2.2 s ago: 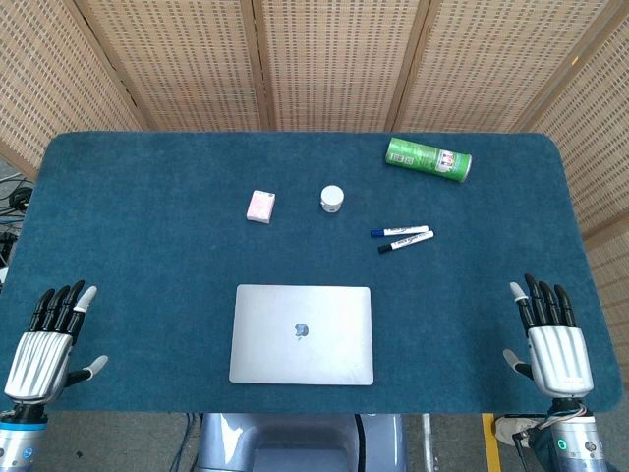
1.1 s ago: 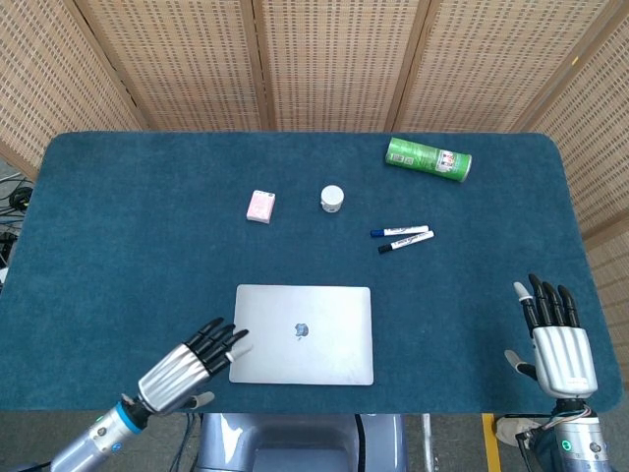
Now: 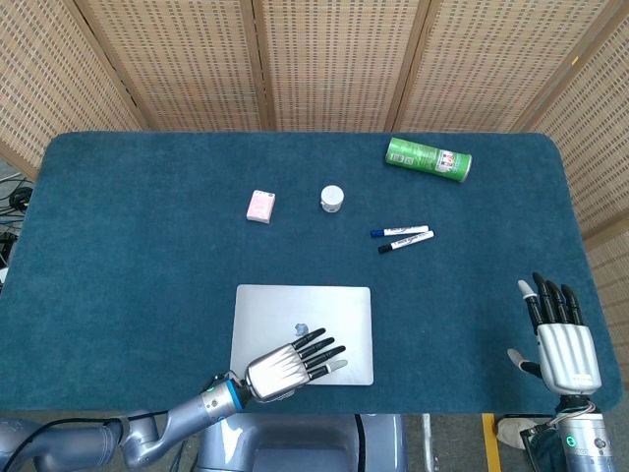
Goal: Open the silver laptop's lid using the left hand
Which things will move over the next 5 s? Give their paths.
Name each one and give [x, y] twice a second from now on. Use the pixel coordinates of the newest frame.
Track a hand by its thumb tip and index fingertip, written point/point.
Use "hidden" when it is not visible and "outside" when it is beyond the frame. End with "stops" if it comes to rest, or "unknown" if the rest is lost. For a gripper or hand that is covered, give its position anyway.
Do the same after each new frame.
silver laptop: [302, 334] [302, 334] [305, 327] [307, 319] [306, 292] [303, 276] [302, 273] [300, 271] stops
left robot hand: [296, 392]/[346, 363] [302, 389]/[352, 355] [309, 381]/[352, 348] [311, 372]/[351, 343] [305, 336]/[346, 303] [302, 314]/[338, 274] [299, 307]/[335, 267] [296, 302]/[332, 263] [294, 298]/[330, 258] [291, 292]/[325, 252] [287, 283]/[319, 244]
right robot hand: [509, 350]/[520, 281] [511, 350]/[523, 280] [511, 350]/[522, 281] [510, 351]/[521, 281] [506, 352]/[516, 283] [486, 357]/[485, 293] [448, 354]/[432, 315] [410, 343]/[387, 324] [388, 340]/[364, 315] [381, 340]/[356, 312] [379, 341]/[355, 314]

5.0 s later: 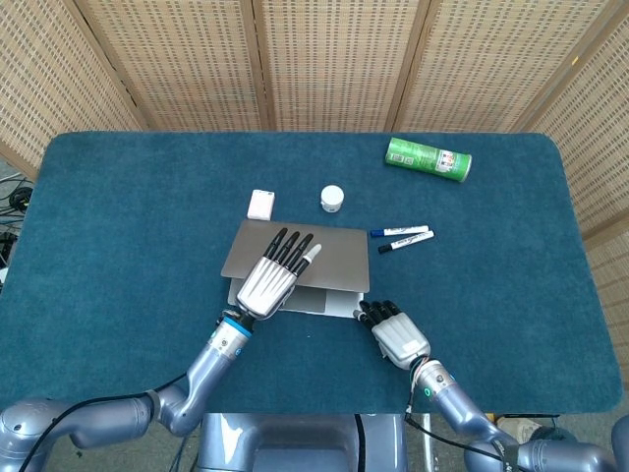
silver laptop: [298, 268] [299, 268] [298, 267] [298, 263] [298, 256] [299, 249] [300, 246] stops
left robot hand: [288, 285]/[320, 246] [276, 259]/[301, 214] [270, 236]/[292, 188] [267, 218]/[286, 168] [263, 204]/[282, 151] [259, 192]/[276, 135] [257, 185]/[269, 125] [256, 177]/[265, 116] [254, 172]/[263, 111] [251, 174]/[261, 109] [218, 183]/[223, 113]
right robot hand: [379, 341]/[355, 314] [379, 341]/[355, 315] [376, 341]/[352, 315] [373, 339]/[350, 315] [372, 338]/[350, 315] [370, 338]/[348, 315] [370, 338]/[347, 315] [373, 336]/[351, 314] [374, 336]/[353, 314] [385, 323]/[363, 296] [425, 302]/[402, 268]

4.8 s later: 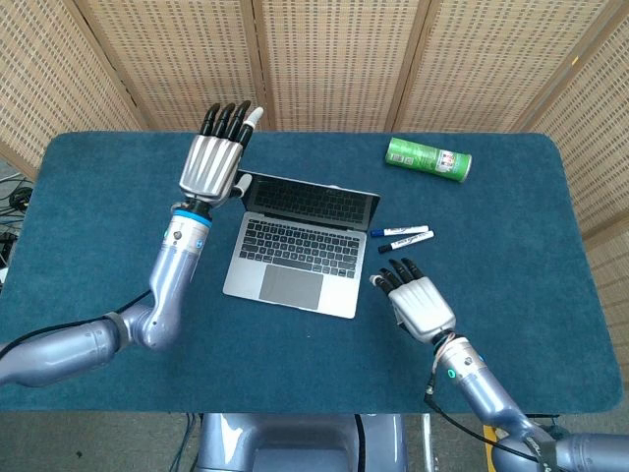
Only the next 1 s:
left robot hand: [249, 176]/[260, 108] [156, 196]/[149, 122] [102, 309]/[85, 240]
right robot hand: [395, 311]/[371, 279] [484, 283]/[463, 246] [500, 333]/[516, 265]

